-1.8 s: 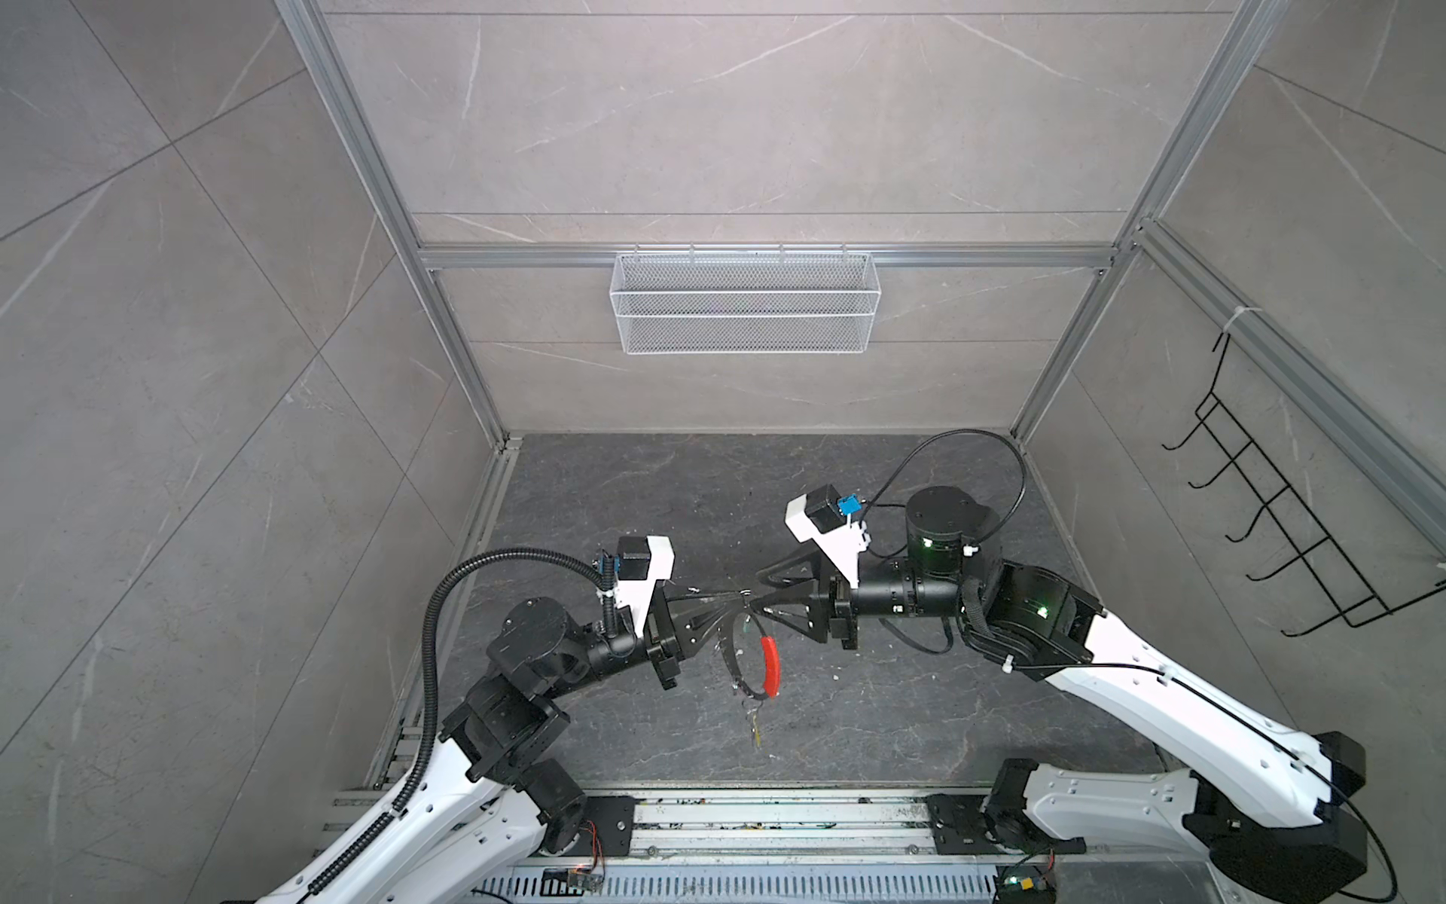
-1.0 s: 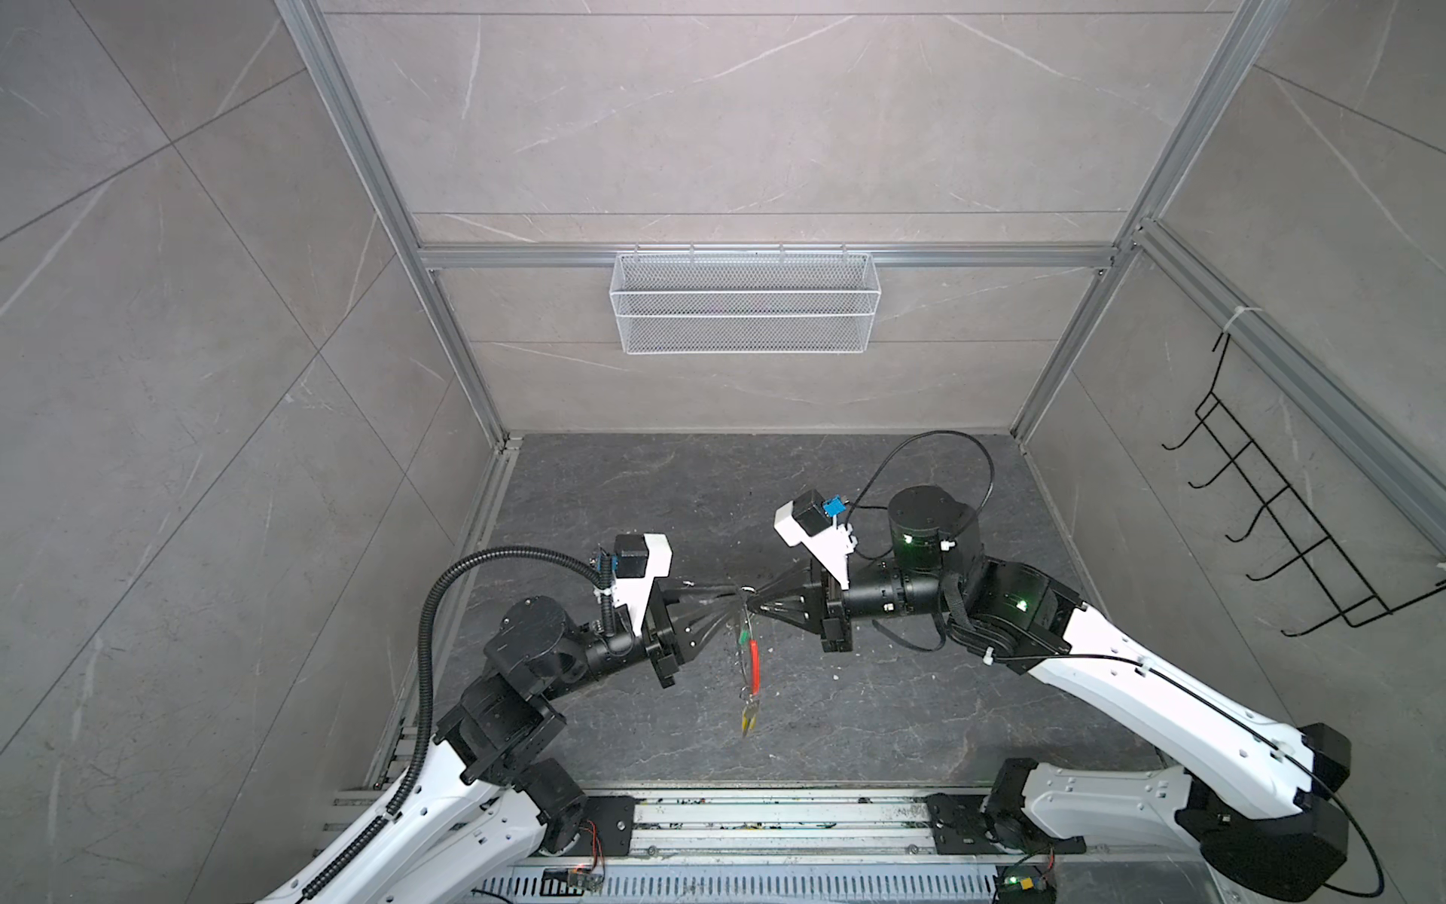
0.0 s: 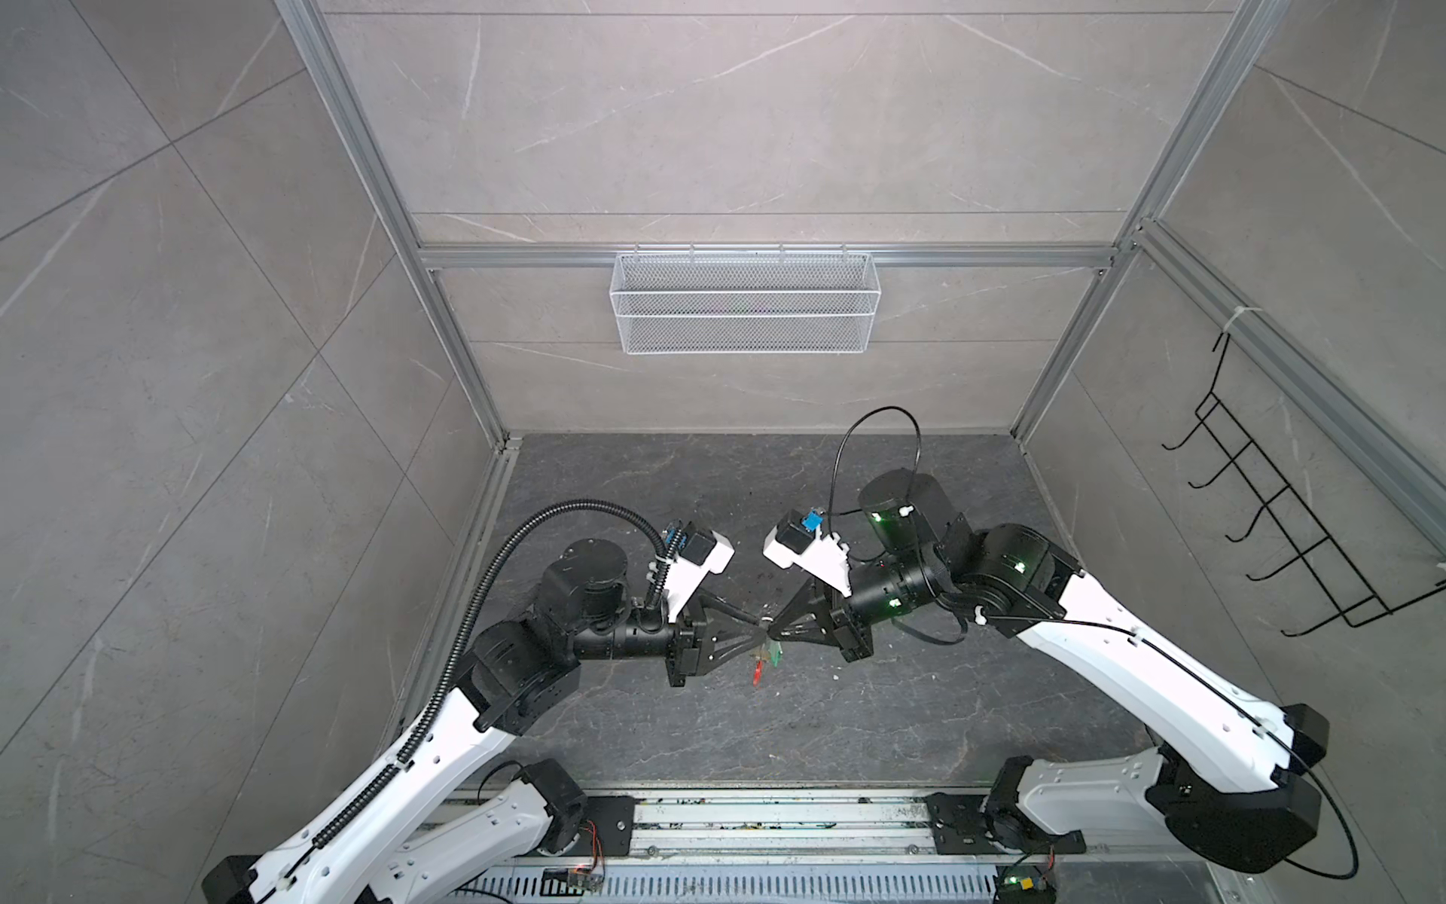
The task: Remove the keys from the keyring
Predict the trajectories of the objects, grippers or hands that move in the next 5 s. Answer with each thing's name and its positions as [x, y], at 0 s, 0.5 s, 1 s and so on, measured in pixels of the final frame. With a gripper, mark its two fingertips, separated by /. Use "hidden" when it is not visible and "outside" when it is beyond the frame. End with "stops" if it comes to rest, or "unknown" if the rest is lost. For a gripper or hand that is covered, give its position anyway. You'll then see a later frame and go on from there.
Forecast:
large keyring with red grip: [761, 658] [763, 664] [765, 677] [760, 677] [749, 668] [739, 659] [746, 646] [696, 646] [739, 633] stops
green-capped key: [775, 651] [775, 649] [771, 644] [765, 637] [759, 628] [753, 619] [748, 619] [732, 619] [739, 621] stops
yellow-capped key: [757, 685] [765, 690] [770, 725] [763, 734] [750, 715] [737, 695] [737, 680] [673, 685] [748, 669] [745, 670] [731, 677]
robot's left gripper: [759, 626]/[764, 637] [763, 631]/[765, 636] [763, 633]/[764, 634] [752, 620]/[752, 621] [745, 609]/[746, 610] stops
robot's right gripper: [771, 633]/[771, 633] [771, 637]/[771, 637] [770, 638]/[770, 638] [775, 633]/[779, 600] [757, 624]/[759, 596] [743, 640]/[745, 611] [739, 625]/[739, 624] [722, 630]/[723, 629] [755, 646]/[762, 608] [748, 609]/[749, 583] [742, 612]/[742, 597]

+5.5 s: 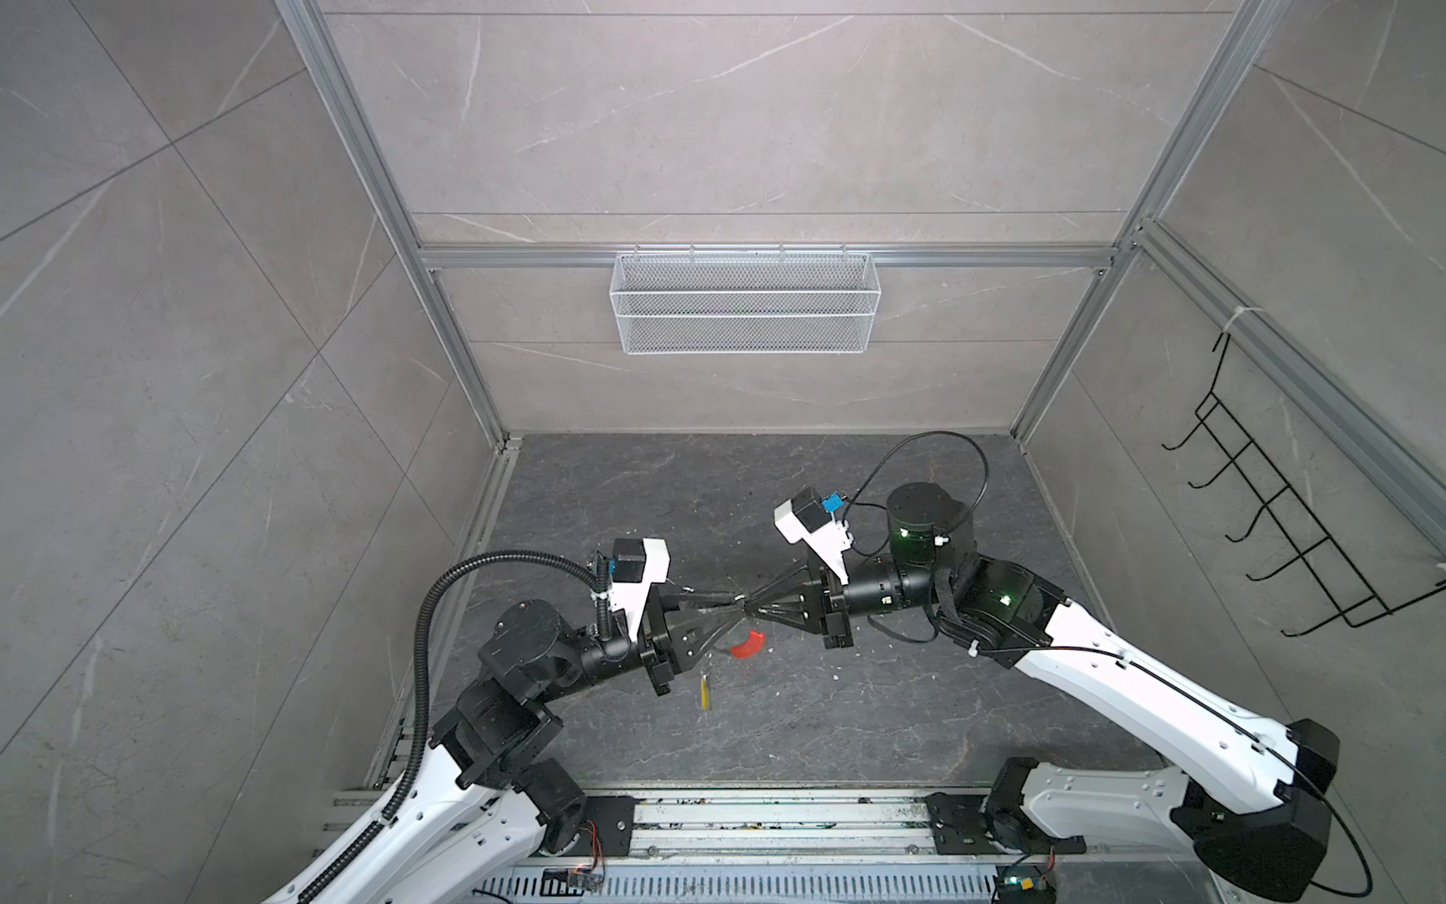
large keyring with red grip: [732, 635] [747, 643] [754, 654] [765, 657] [768, 658] [758, 660] [747, 664] [755, 662] [762, 655] [764, 645] [758, 644]
green-capped key: [748, 621] [762, 632] [774, 640] [779, 640] [778, 638] [775, 637] [769, 637] [766, 636] [765, 632] [764, 626] [760, 617]
yellow-capped key: [705, 689] [732, 677] [752, 698] [770, 687] [775, 679] [753, 691] [723, 713] [740, 709] [757, 703] [763, 690] [758, 682]
robot's left gripper: [737, 596]/[742, 608] [748, 591]/[758, 604] [761, 610]/[766, 618] [765, 610]/[772, 619] [760, 608]/[769, 620] [765, 612]/[769, 618] [767, 619]/[769, 621] [762, 620]/[762, 621] [758, 611]/[758, 612] stops
robot's right gripper: [746, 609]/[746, 607] [774, 621]/[774, 621] [776, 623]/[776, 623] [776, 626]/[776, 626] [775, 626]/[775, 626] [775, 627]/[775, 627] [772, 625]/[772, 625] [767, 623]/[772, 605] [772, 639]/[778, 601] [762, 649]/[771, 607] [765, 631]/[781, 592]

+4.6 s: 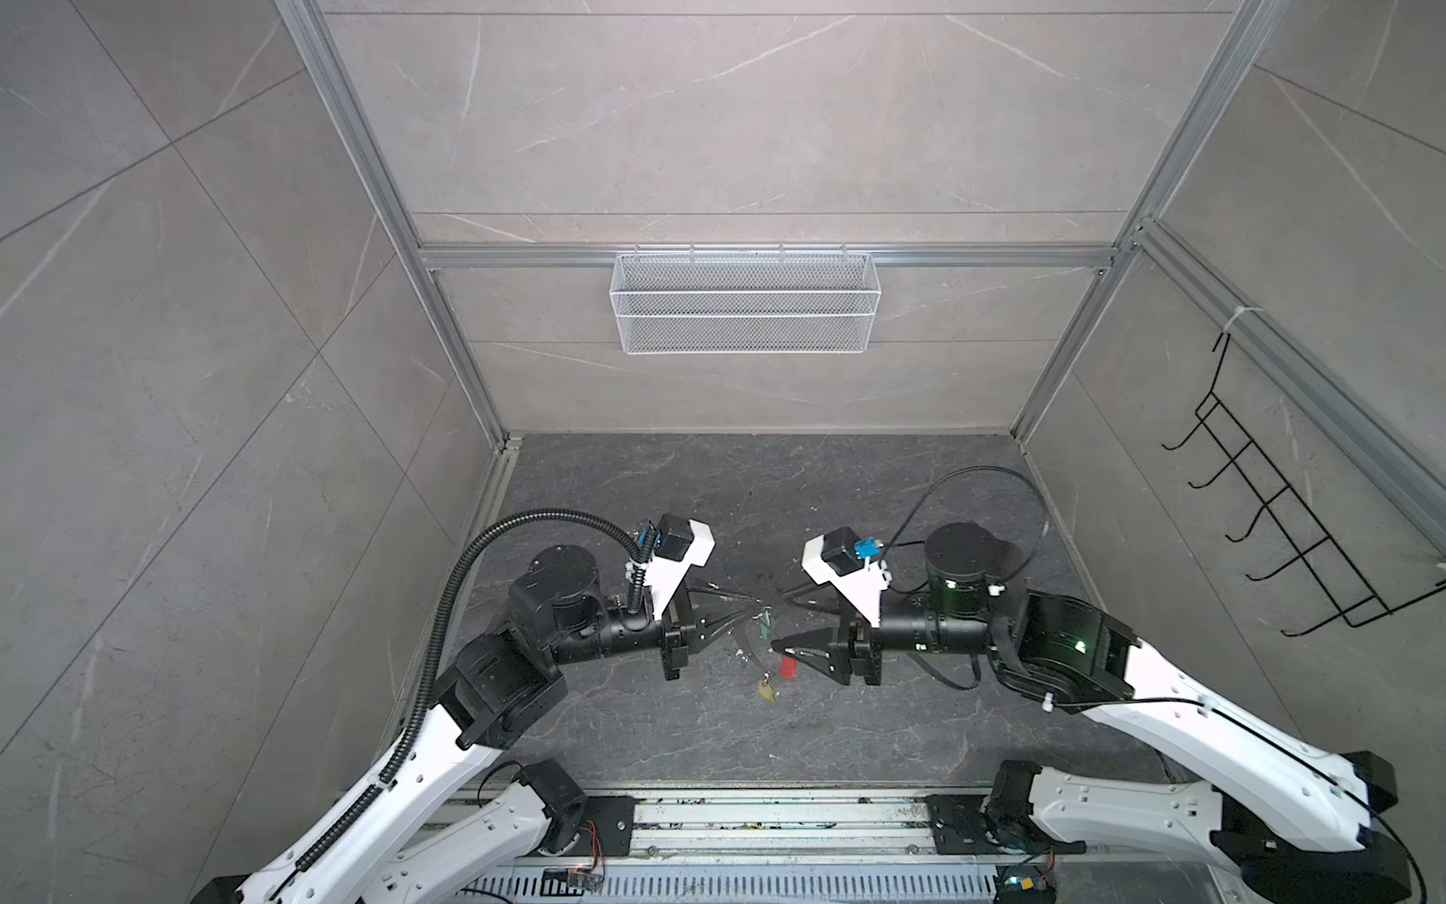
large keyring with red grip: [764, 644] [757, 644] [748, 646] [748, 640] [724, 630] [736, 615] [722, 608] [719, 605] [718, 602] [727, 597] [737, 601]
green-capped key: [764, 626] [759, 615] [759, 612] [751, 619] [738, 627] [754, 621] [789, 591] [790, 617] [791, 640] [791, 640] hidden
yellow-capped key: [764, 687] [757, 680] [746, 694] [743, 674] [711, 675] [761, 660] [723, 642] [724, 646] [727, 647] [734, 641] [734, 659]
robot's left gripper: [757, 607]/[757, 607] [754, 601]/[754, 602] [754, 598]/[754, 599] [749, 596]/[749, 596] [745, 580]/[746, 581] [728, 573]/[728, 573] [709, 571]/[709, 571] [699, 562]/[699, 562] [698, 552]/[699, 553] [721, 558]/[721, 559] [735, 557]/[736, 557]
robot's right gripper: [773, 644]/[782, 600] [762, 640]/[778, 598] [752, 625]/[762, 601] [756, 617]/[756, 616] [728, 634]/[729, 633] [763, 631]/[763, 631] [787, 599]/[787, 598] [783, 620]/[807, 614] [763, 621]/[783, 595] [741, 665]/[752, 630] [732, 660]/[742, 624]

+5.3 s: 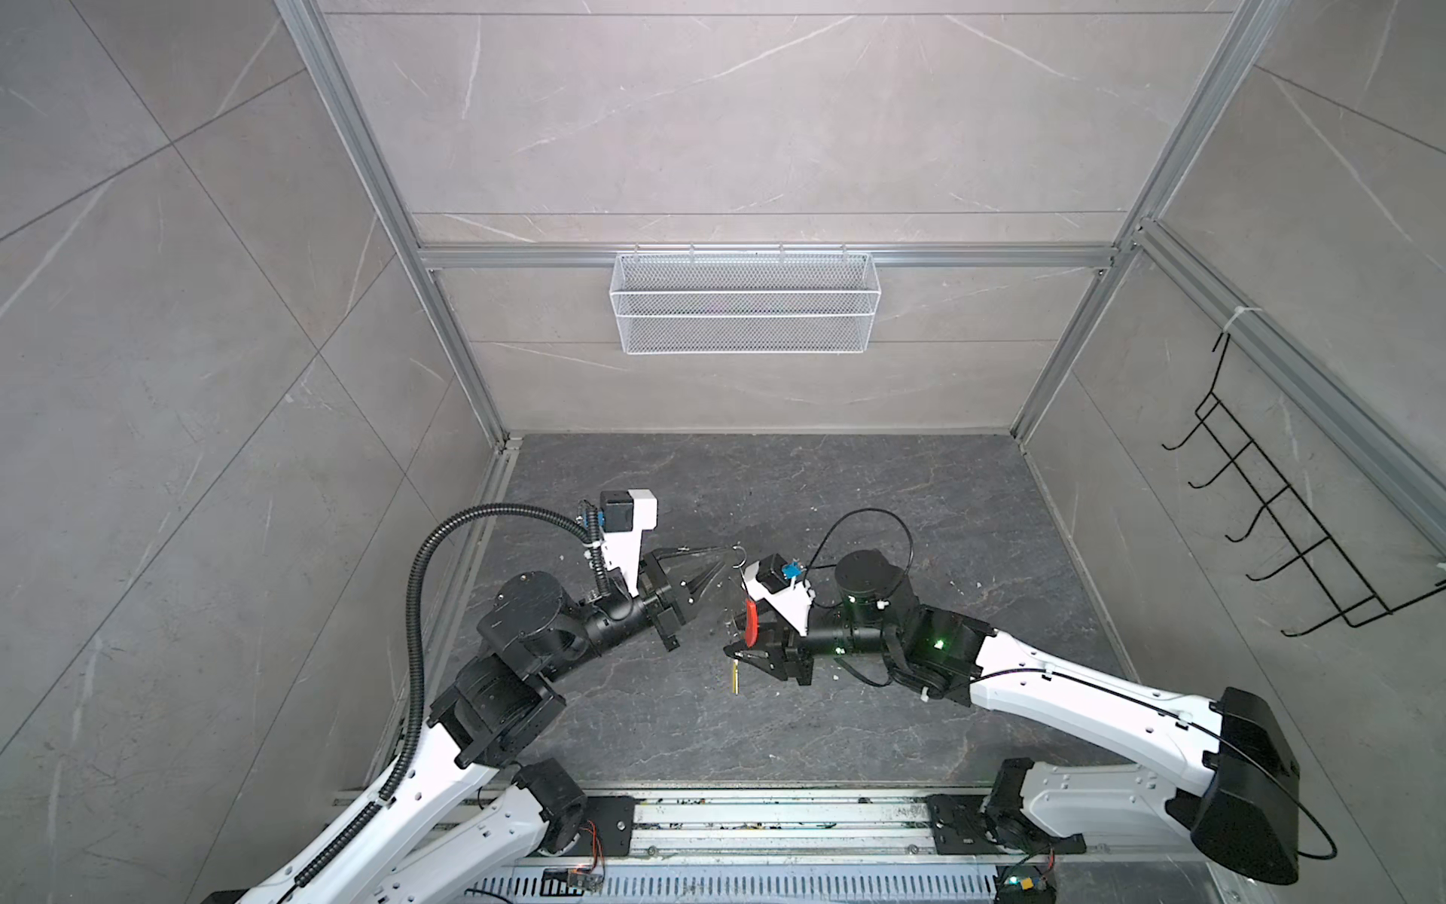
large keyring with red grip: [743, 603] [734, 601] [727, 604] [737, 633] [751, 676] [748, 692] [741, 690] [739, 689] [762, 682] [767, 663] [772, 656]
yellow-capped key: [734, 671] [745, 655] [767, 648] [788, 650] [792, 669] [789, 683] [789, 683] [786, 678] [767, 657] [751, 642] [747, 640]
robot's left gripper: [735, 554]/[735, 555] [728, 555]/[728, 555] [694, 562]/[694, 563] [650, 584]/[670, 594] [740, 620]/[747, 638] [765, 638]/[769, 652] [767, 646]/[770, 659] [775, 656]/[776, 657] [756, 640]/[757, 641] [751, 612]/[751, 613] [747, 609]/[748, 610]
robot's right gripper: [725, 650]/[732, 626] [726, 637]/[726, 636] [745, 638]/[746, 638] [771, 621]/[771, 621] [768, 663]/[768, 662] [765, 671]/[765, 671] [765, 670]/[765, 669] [766, 670]/[766, 669] [783, 664]/[788, 625] [783, 624]/[789, 598] [765, 623]/[769, 600]

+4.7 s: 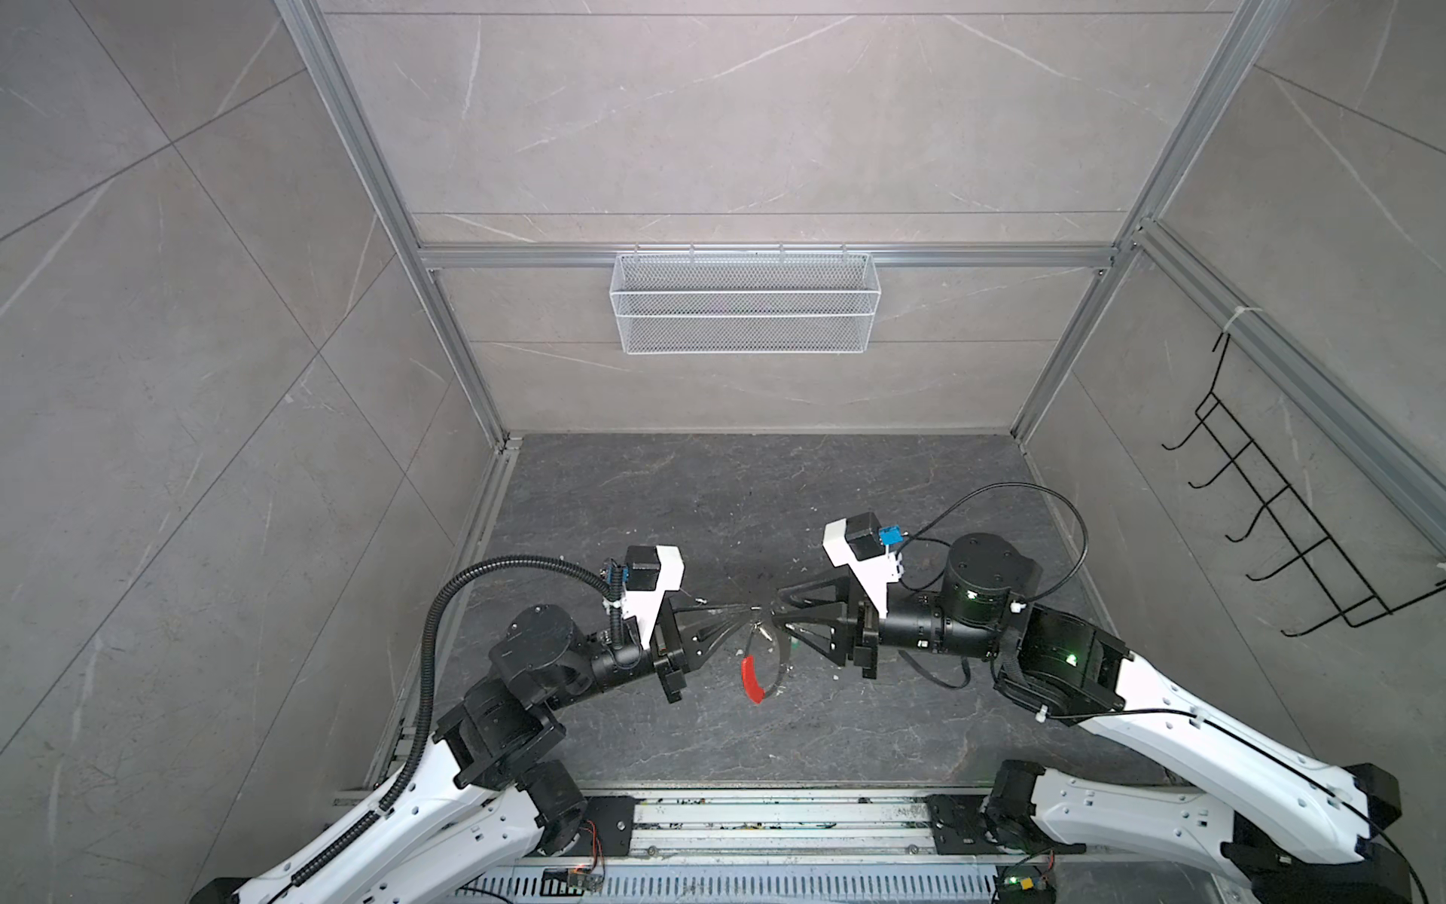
large keyring with red grip: [764, 658] [777, 656] [747, 653] [747, 658] [778, 684] [782, 695] [780, 702] [780, 679] [767, 630] [754, 631] [748, 640]
yellow-capped key: [748, 640] [746, 640] [751, 642] [767, 647] [781, 663] [786, 669] [788, 671] [775, 651] [753, 612] stops
robot's left gripper: [750, 609]/[751, 610] [747, 609]/[747, 610] [747, 609]/[748, 610] [741, 610]/[749, 627] [773, 639]/[779, 654] [782, 649]/[785, 659] [783, 654]/[784, 660] [774, 640]/[775, 641] [745, 589]/[745, 589] stops
robot's right gripper: [773, 619]/[778, 596] [755, 623]/[758, 604] [753, 612]/[753, 612] [766, 613]/[766, 613] [787, 638]/[787, 638] [788, 647]/[788, 647] [787, 647]/[787, 646] [780, 638]/[782, 628] [771, 603]/[783, 575] [757, 588]/[766, 564] [748, 592]/[750, 584]

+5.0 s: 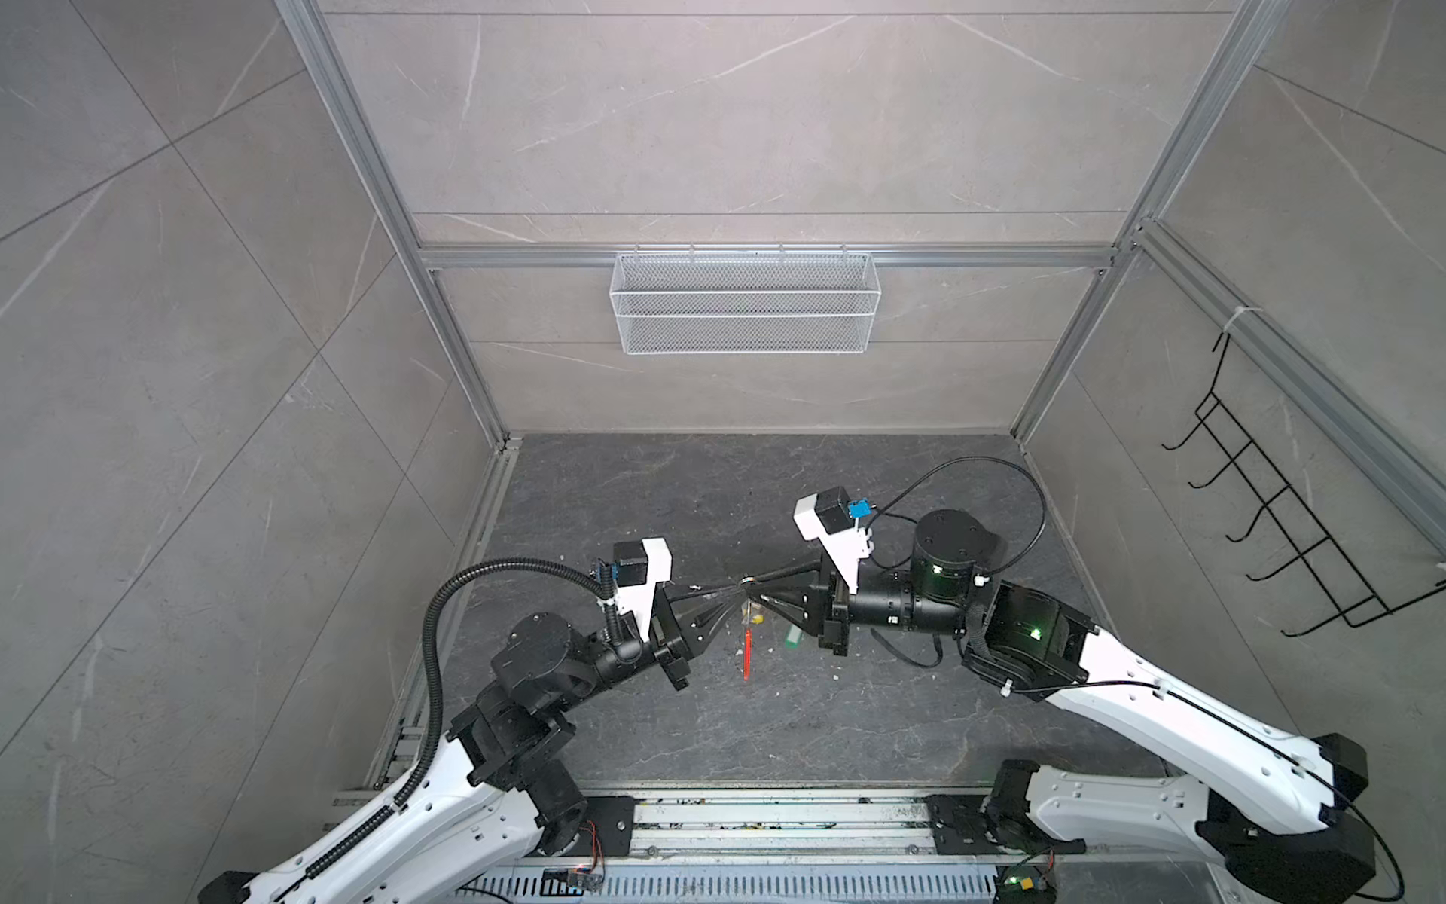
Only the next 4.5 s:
large keyring with red grip: [748, 640] [755, 655] [762, 670] [771, 690] [780, 692] [776, 655] [770, 635] [752, 633] [762, 640] [782, 643]
yellow-capped key: [755, 612] [770, 633] [785, 654] [787, 661] [786, 664] [765, 639] [751, 617] [755, 607] [765, 611] [771, 617]
robot's left gripper: [745, 590]/[745, 590] [735, 595]/[744, 609] [764, 615]/[771, 632] [774, 637]/[778, 652] [781, 647]/[782, 651] [772, 628]/[772, 629] [749, 594]/[750, 595] stops
robot's right gripper: [748, 592]/[750, 584] [767, 587]/[767, 587] [782, 630]/[782, 630] [787, 644]/[787, 644] [789, 648]/[789, 648] [781, 642]/[785, 610] [777, 599]/[789, 568] [751, 628]/[765, 582] [749, 612]/[754, 597] [754, 611]/[754, 609]

